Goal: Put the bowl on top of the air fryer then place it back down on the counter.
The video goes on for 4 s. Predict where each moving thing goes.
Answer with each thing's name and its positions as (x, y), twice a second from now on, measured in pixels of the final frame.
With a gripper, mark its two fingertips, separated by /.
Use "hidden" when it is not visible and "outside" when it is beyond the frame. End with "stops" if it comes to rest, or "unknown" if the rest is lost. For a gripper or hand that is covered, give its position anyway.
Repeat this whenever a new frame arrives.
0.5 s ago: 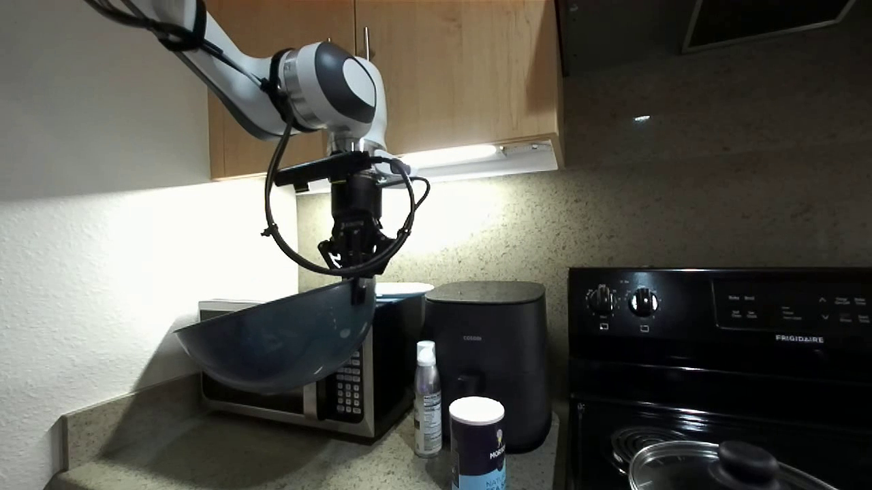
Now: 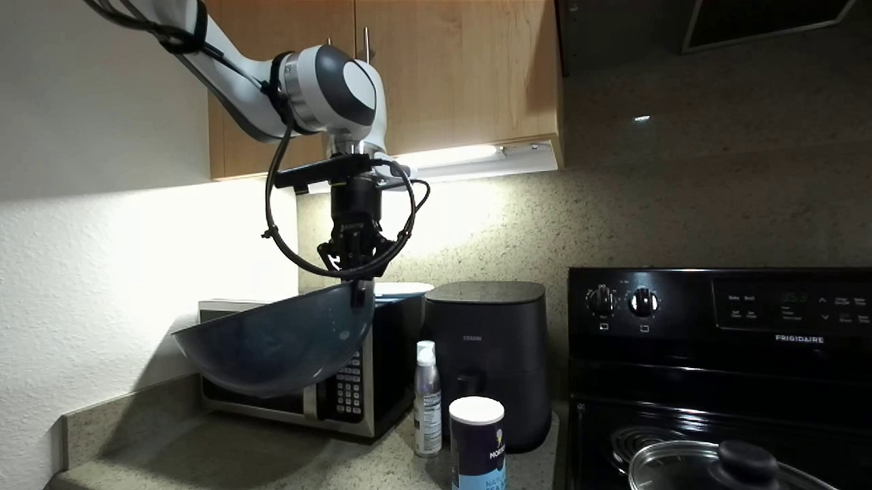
large blue bowl: (278, 340) (216, 383) (163, 421) (173, 433) (182, 446) (192, 455) (205, 450) stops
gripper: (359, 307)/(355, 307) (301, 356)/(297, 356) (276, 373)/(272, 373) (289, 393)/(285, 393) (302, 420)/(298, 420) (306, 432)/(302, 432) (318, 419)/(314, 419) (333, 420)/(312, 423) (348, 412)/(302, 420)

